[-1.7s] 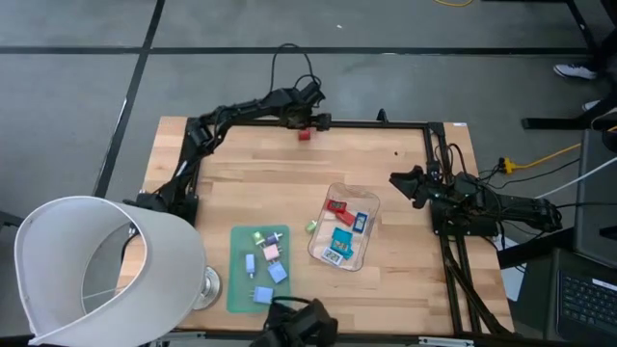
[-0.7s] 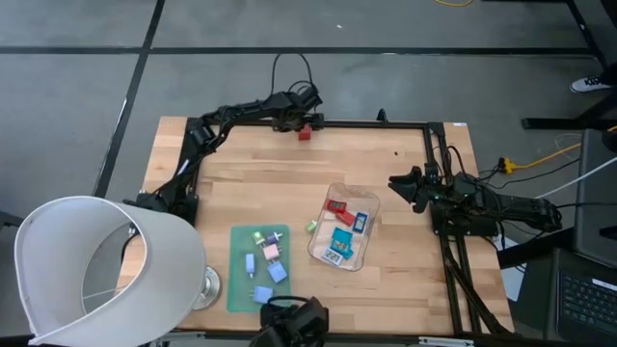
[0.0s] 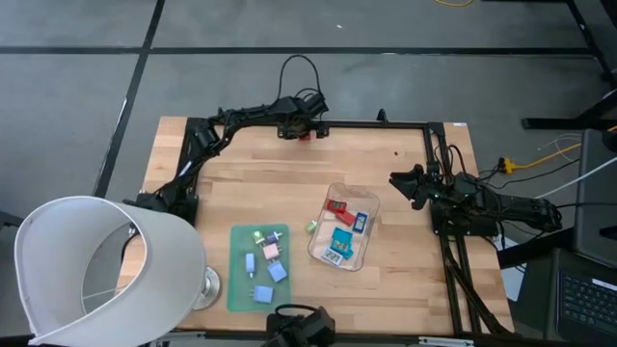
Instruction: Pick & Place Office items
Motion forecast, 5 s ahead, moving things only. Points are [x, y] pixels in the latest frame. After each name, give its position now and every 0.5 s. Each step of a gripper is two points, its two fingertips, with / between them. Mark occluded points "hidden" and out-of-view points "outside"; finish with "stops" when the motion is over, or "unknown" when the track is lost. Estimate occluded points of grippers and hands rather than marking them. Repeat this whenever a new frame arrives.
red charger plug: [304, 133] [304, 133] [305, 133] [306, 136] [307, 149] [313, 165] [315, 161] [301, 188] [283, 224] [265, 255] [255, 262]
robot's left gripper: [298, 136]/[317, 135] [296, 135]/[314, 133] [298, 137]/[314, 134] [302, 137]/[312, 135] [300, 151]/[311, 151] [310, 166]/[321, 169] [312, 157]/[323, 162] [304, 186]/[308, 197] [288, 226]/[286, 239] [254, 246]/[252, 259] [258, 240]/[256, 257]

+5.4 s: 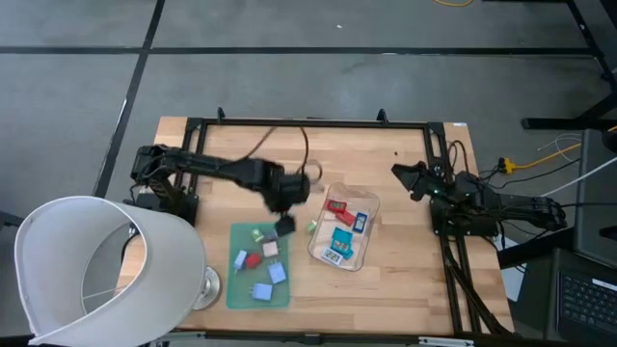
green car charger: [311, 227] hidden hidden hidden [312, 229] [313, 229] [313, 229] [313, 227] [323, 197] [308, 204] [282, 236]
clear plastic container with card readers: [344, 227] [344, 227] [344, 227] [353, 228] [360, 228] stops
robot's left gripper: [285, 212]/[289, 228] [291, 186]/[299, 198] [308, 212]/[314, 224] [321, 219]/[330, 229] [311, 219]/[312, 233] [316, 220]/[315, 235] [313, 223]/[312, 238] [315, 226]/[314, 236] [325, 194]/[328, 199] [299, 207]/[298, 212] [282, 236]/[284, 242]

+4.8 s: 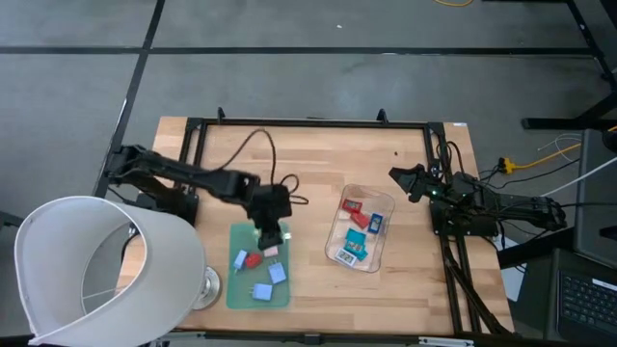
robot's left gripper: [281, 235]/[282, 241] [273, 243]/[276, 248] [274, 234]/[280, 244] [258, 235]/[267, 245] [244, 164]/[245, 176] [164, 159]/[148, 178] [195, 184]/[182, 203] [223, 202]/[211, 219] [236, 212]/[226, 228] [243, 217]/[236, 233] [245, 220]/[238, 234]
robot's right gripper: [389, 172]/[391, 169] [389, 173]/[391, 169] [389, 175]/[389, 172] [391, 173]/[390, 170] [458, 180]/[447, 166] [451, 193]/[440, 178] [425, 206]/[417, 192] [407, 207]/[400, 194] [396, 213]/[391, 200] [390, 216]/[385, 203] [388, 216]/[384, 205]

